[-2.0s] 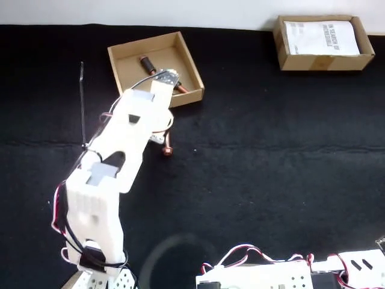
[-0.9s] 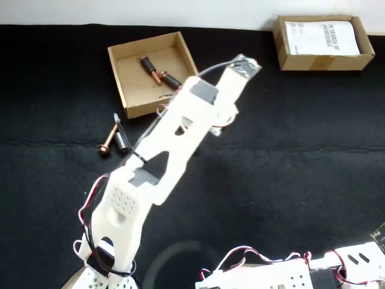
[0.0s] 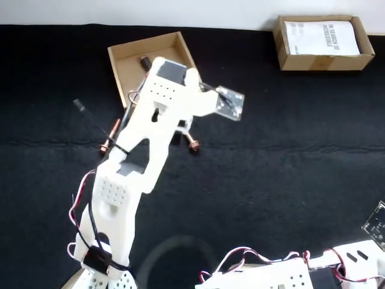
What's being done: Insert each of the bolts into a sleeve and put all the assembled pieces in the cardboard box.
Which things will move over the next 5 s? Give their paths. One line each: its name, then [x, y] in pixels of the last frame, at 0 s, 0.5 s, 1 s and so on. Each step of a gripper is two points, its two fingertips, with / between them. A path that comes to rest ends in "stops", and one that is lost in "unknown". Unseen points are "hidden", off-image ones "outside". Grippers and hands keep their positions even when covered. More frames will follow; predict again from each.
copper bolt: [187, 135] [187, 135] [187, 135] hidden hidden [191, 89] hidden [128, 43] [139, 75] [169, 107] [190, 112]
black sleeve: hidden hidden hidden hidden hidden [326, 143] [260, 147] [201, 154] [191, 151] [192, 147] hidden
left gripper: [190, 125]/[176, 142] [190, 129]/[180, 140] [191, 132]/[183, 138] [192, 122]/[185, 128] [192, 111]/[187, 117] [189, 89]/[192, 93] [156, 55]/[165, 57] [127, 42]/[139, 44] [132, 72]/[146, 78] [162, 102]/[177, 108] [184, 106]/[198, 113]
right gripper: outside outside outside outside outside [318, 135]/[336, 141] [250, 143]/[267, 142] [191, 154]/[207, 147] [182, 150]/[198, 144] [183, 145]/[199, 139] [184, 146]/[199, 140]

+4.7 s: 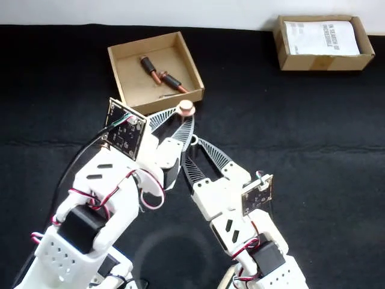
copper bolt: [185, 114] [194, 110] [204, 107] [203, 109] [202, 111] [208, 121] [215, 130] [221, 126] [224, 114] [212, 74] [178, 41]
black sleeve: [192, 147] hidden hidden hidden hidden hidden [215, 139] [221, 131] [225, 118] [213, 78] [178, 42]
left gripper: [178, 108]/[192, 115] [188, 104]/[202, 111] [197, 100]/[211, 108] [197, 102]/[210, 110] [196, 105]/[209, 113] [182, 129]/[199, 140] [169, 152]/[189, 167] [139, 154]/[154, 162] [114, 149]/[124, 151] [98, 149]/[106, 150] [79, 161]/[87, 162]
right gripper: [183, 146]/[199, 140] [184, 146]/[199, 140] [184, 146]/[200, 140] [185, 144]/[201, 139] [187, 143]/[202, 138] [195, 138]/[213, 135] [203, 134]/[223, 132] [211, 127]/[230, 122] [215, 115]/[234, 106] [201, 74]/[220, 65] [166, 39]/[182, 31]

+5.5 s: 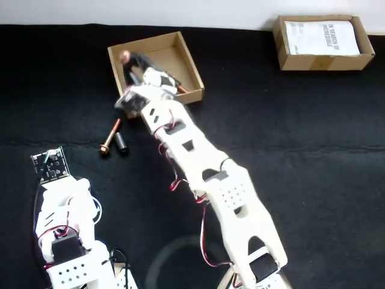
copper bolt: [135, 64] hidden hidden hidden [160, 92] [160, 92] [160, 92] [160, 92] [160, 92] hidden hidden
black sleeve: [133, 63] hidden hidden hidden [144, 93] hidden [144, 93] [144, 93] [144, 93] hidden hidden
right gripper: [125, 63]/[136, 54] [129, 65]/[143, 51] [132, 67]/[150, 49] [136, 54]/[162, 37] [143, 100]/[165, 84] [132, 137]/[150, 126] [119, 145]/[135, 134] [115, 146]/[130, 138] [116, 144]/[128, 138] [125, 118]/[136, 112] [158, 78]/[174, 71]

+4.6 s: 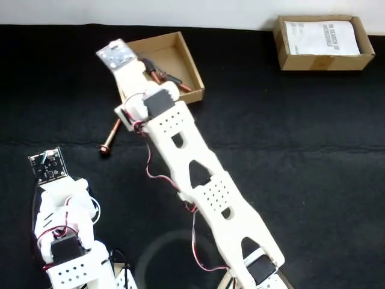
copper bolt: hidden hidden [160, 92] [160, 92] [160, 92] [160, 92] [160, 92] [160, 92] [159, 93] [152, 98] [145, 104]
black sleeve: hidden hidden [144, 93] [144, 93] [144, 93] [144, 93] [144, 93] [144, 93] [142, 94] [135, 98] [128, 102]
copper bolt: [110, 137] [110, 137] [110, 137] [110, 137] [110, 137] hidden hidden hidden hidden hidden [103, 143]
black sleeve: hidden hidden [223, 70] [274, 146] [274, 163] [285, 163] [284, 168] hidden hidden hidden hidden
open cardboard box: [156, 74] [156, 74] [156, 74] [156, 74] [156, 74] [156, 74] [156, 74] [156, 74] [155, 75] [149, 80] [143, 85]
assembled bolt and sleeve: [150, 70] [150, 70] [150, 70] [150, 70] [150, 70] [150, 70] [150, 70] [150, 70] [149, 71] [144, 76] [139, 80]
assembled bolt and sleeve: [175, 82] [175, 82] [175, 82] [175, 82] [175, 82] [175, 82] [175, 82] [175, 82] [174, 83] [168, 90] [162, 97]
left gripper: [66, 176]/[75, 178] [67, 180]/[76, 181] [70, 179]/[79, 180] [75, 173]/[84, 174] [83, 147]/[98, 144] [96, 143]/[117, 140] [100, 140]/[123, 138] [100, 134]/[122, 130] [101, 133]/[121, 127] [95, 130]/[116, 121] [88, 128]/[111, 115]
right gripper: [127, 112]/[138, 106] [166, 70]/[183, 63] [210, 74]/[231, 67] [261, 146]/[282, 142] [263, 162]/[282, 160] [273, 161]/[293, 161] [275, 168]/[292, 167] [281, 165]/[296, 165] [289, 154]/[304, 155] [288, 152]/[303, 153] [288, 149]/[303, 150]

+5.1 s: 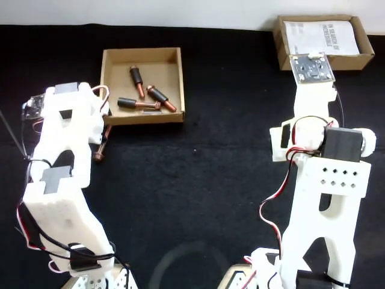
copper bolt: [103, 143] [105, 148] hidden hidden [95, 107] stops
assembled bolt and sleeve: [138, 81] [122, 90] stops
left gripper: [87, 127]/[109, 114] [87, 129]/[110, 117] [87, 152]/[108, 147] [74, 156]/[91, 153] [62, 143]/[77, 136] [64, 116]/[80, 104] [73, 109]/[93, 96] [80, 108]/[99, 93] [81, 106]/[99, 96] [82, 105]/[96, 98] [84, 105]/[95, 99]
right gripper: [288, 149]/[303, 150] [288, 149]/[303, 150] [286, 148]/[301, 149] [286, 148]/[301, 149] [287, 147]/[302, 148] [291, 145]/[306, 147] [298, 133]/[314, 134] [315, 132]/[330, 135] [318, 132]/[333, 135] stops

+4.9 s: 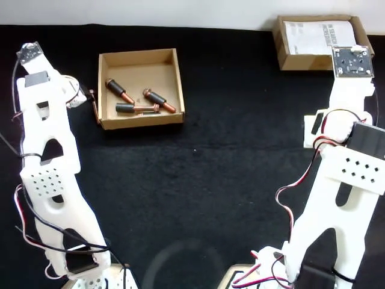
copper bolt: [94, 107] [94, 107] [88, 109] [90, 115] [92, 121] hidden hidden hidden [169, 83] [175, 94] [183, 104]
black sleeve: hidden hidden hidden hidden [232, 95] [208, 137] [198, 144] [191, 142] [185, 143] [185, 147] [186, 147]
left gripper: [83, 105]/[94, 98] [90, 105]/[98, 101] [84, 104]/[91, 101] [88, 107]/[96, 106] [91, 110]/[100, 111] [102, 126]/[111, 127] [123, 115]/[134, 117] [147, 98]/[159, 101] [164, 85]/[177, 89] [171, 95]/[183, 99] [178, 104]/[190, 107]
right gripper: [320, 134]/[335, 137] [321, 134]/[336, 137] [318, 135]/[333, 138] [269, 116]/[286, 116] [221, 96]/[239, 93] [198, 139]/[215, 133] [189, 146]/[205, 139] [182, 143]/[198, 136] [176, 145]/[191, 136] [176, 148]/[191, 139] [177, 148]/[192, 140]

